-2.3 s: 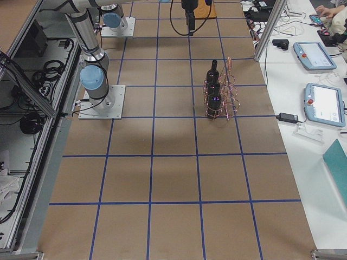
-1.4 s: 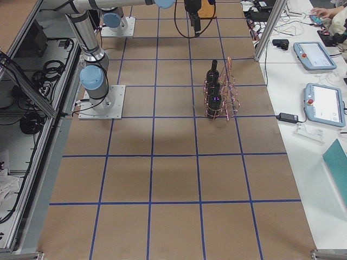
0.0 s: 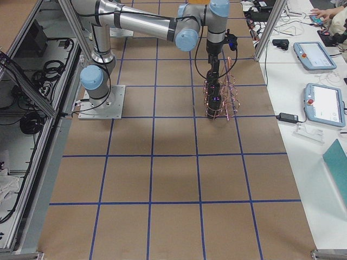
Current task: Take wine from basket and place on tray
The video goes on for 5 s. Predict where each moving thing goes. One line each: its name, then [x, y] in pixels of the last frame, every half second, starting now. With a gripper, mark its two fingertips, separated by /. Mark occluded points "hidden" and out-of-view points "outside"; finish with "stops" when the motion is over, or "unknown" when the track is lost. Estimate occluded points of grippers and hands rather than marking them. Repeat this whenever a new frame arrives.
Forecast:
dark wine bottle: [214, 91] [214, 91] [214, 91] [214, 91] [214, 91] [216, 80] [208, 66] [199, 52] [192, 42] [185, 33] [183, 34]
robot's right gripper: [211, 64]/[214, 75] [215, 69]/[218, 81] [215, 75]/[217, 83] [215, 76]/[217, 82] [215, 76]/[216, 80] [218, 68]/[219, 72] [215, 49]/[216, 53] [199, 31]/[200, 36] [191, 18]/[191, 22] [186, 15]/[185, 19] [181, 20]/[181, 23]

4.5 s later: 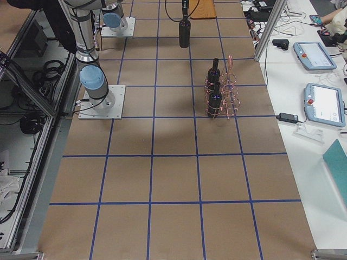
dark wine bottle: [184, 32] [182, 34] [181, 36] [180, 37] [182, 36] [183, 36] [184, 36] [184, 36] [184, 36] [185, 34] [186, 25]
robot's left gripper: outside outside outside outside outside outside outside/[185, 3] [186, 9]/[186, 17] [185, 16]/[185, 24] [184, 19]/[184, 23] [186, 14]/[186, 17]
robot's right gripper: [186, 16]/[185, 19] [181, 21]/[181, 24] [180, 22]/[180, 25] [182, 24]/[181, 27] [186, 14]/[184, 21] [191, 6]/[191, 18] [193, 14]/[195, 26] [190, 21]/[193, 31] [185, 25]/[188, 36] [184, 22]/[186, 33] [185, 21]/[187, 33]

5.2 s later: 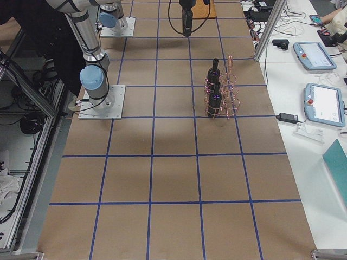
dark wine bottle: [187, 21] hidden hidden hidden [200, 1] stops
robot's left gripper: [187, 4]/[187, 7] outside outside outside outside outside outside outside outside outside outside

